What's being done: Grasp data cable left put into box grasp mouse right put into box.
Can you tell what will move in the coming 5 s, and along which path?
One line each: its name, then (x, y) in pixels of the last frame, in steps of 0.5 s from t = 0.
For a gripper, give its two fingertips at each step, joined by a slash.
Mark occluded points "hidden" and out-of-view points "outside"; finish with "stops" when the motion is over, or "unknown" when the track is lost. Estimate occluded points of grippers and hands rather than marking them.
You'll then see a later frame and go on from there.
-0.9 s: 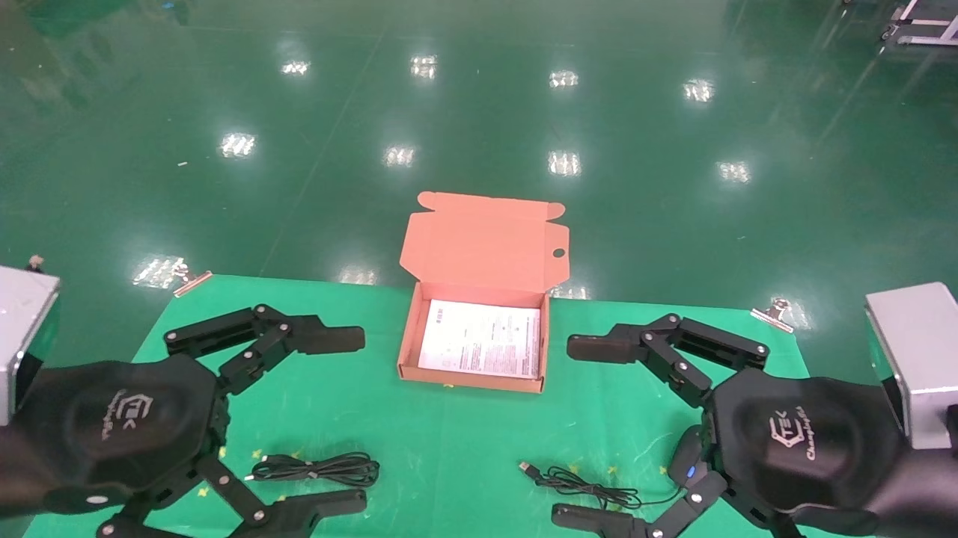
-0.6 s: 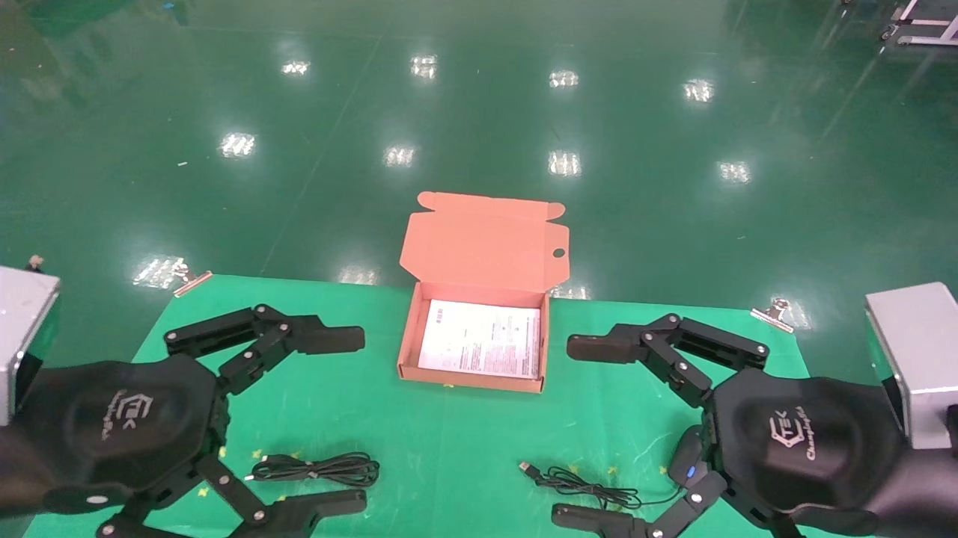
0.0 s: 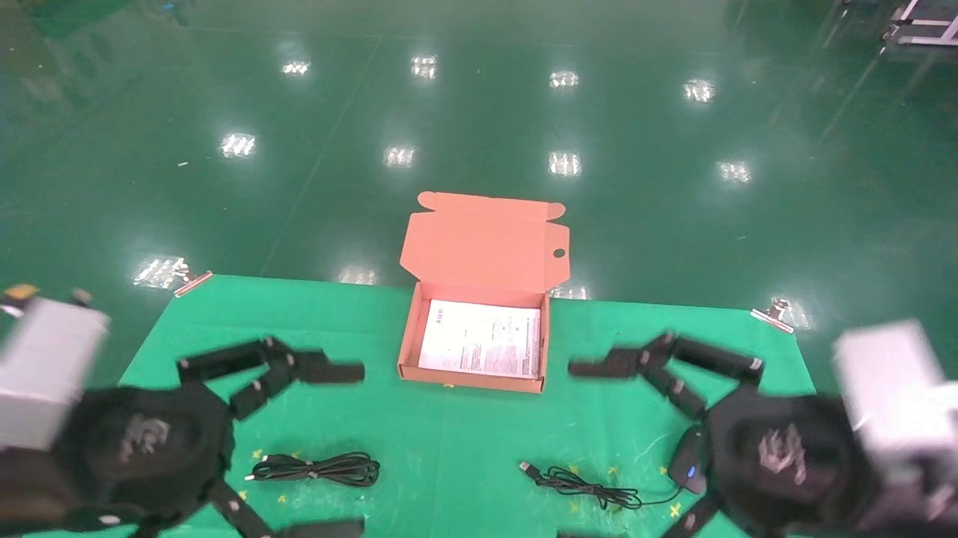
coiled black data cable: (314, 469) (314, 469) (314, 469) (314, 469) (314, 469) (314, 469) (314, 469) (314, 467) (312, 461) (312, 435) (312, 331)
black wired mouse: (693, 459) (693, 459) (693, 459) (693, 459) (693, 459) (693, 459) (693, 459) (691, 459) (684, 458) (664, 434) (589, 319)
robot's left gripper: (355, 516)/(358, 395) outside/(348, 466) (292, 534)/(310, 461) (309, 519)/(317, 455) (311, 507)/(312, 449) (310, 502)/(308, 447) (313, 499)/(311, 451) (316, 489)/(315, 462) (316, 481)/(316, 471) (319, 444)/(319, 437) (315, 347)/(314, 340)
robot's right gripper: (580, 530)/(580, 406) outside/(600, 460) outside/(618, 479) (652, 516)/(623, 454) (620, 522)/(601, 461) (610, 517)/(594, 457) (607, 512)/(594, 464) (601, 502)/(595, 477) (599, 492)/(597, 486) (610, 440)/(609, 437) (614, 300)/(614, 297)

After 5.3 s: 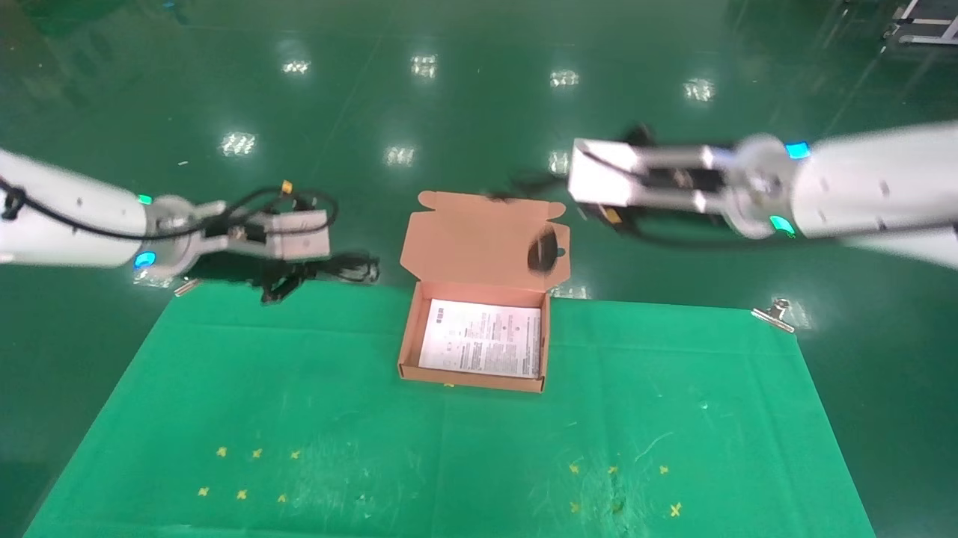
coiled black data cable: (313, 269) (314, 182) (290, 165) (241, 186) (219, 196) (219, 196) (241, 204) (309, 231) (398, 267) (469, 297) (469, 308)
black wired mouse: (543, 250) (485, 205) (463, 227) (455, 280) (453, 325) (459, 340) (467, 345) (471, 349) stops
robot's left gripper: (312, 283)/(312, 276) (311, 184)/(310, 177) (292, 173)/(290, 166) (231, 199)/(229, 192) (211, 207)/(210, 199) (211, 207)/(210, 200) (225, 211)/(223, 204) (350, 235)/(349, 228) (438, 281)/(437, 274) (464, 301)/(464, 295) (463, 301)/(463, 292)
robot's right gripper: (574, 196)/(574, 193) (485, 84)/(486, 80) (447, 106)/(447, 102) (437, 195)/(437, 192) (447, 260)/(448, 258) (472, 292)/(473, 289) (476, 294)/(477, 290) (554, 264)/(561, 248) (621, 257)/(639, 217) (632, 267)/(657, 212) (633, 266)/(659, 209)

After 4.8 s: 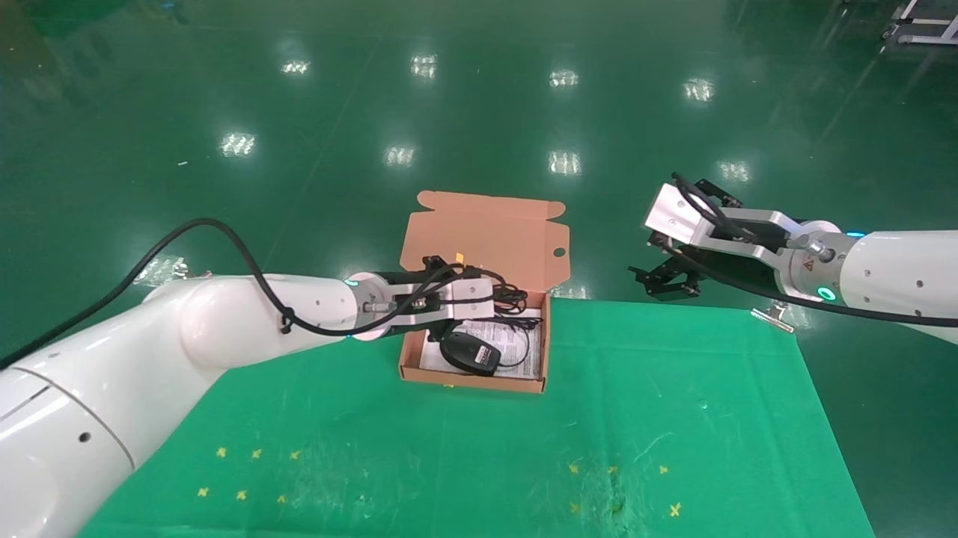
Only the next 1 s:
coiled black data cable: (469, 299) (469, 323) (469, 323)
robot's left gripper: (466, 305)/(466, 298) (449, 259)/(447, 243) (427, 229)/(416, 189)
robot's right gripper: (632, 268)/(658, 211) (645, 245)/(671, 185) (653, 248)/(675, 185)

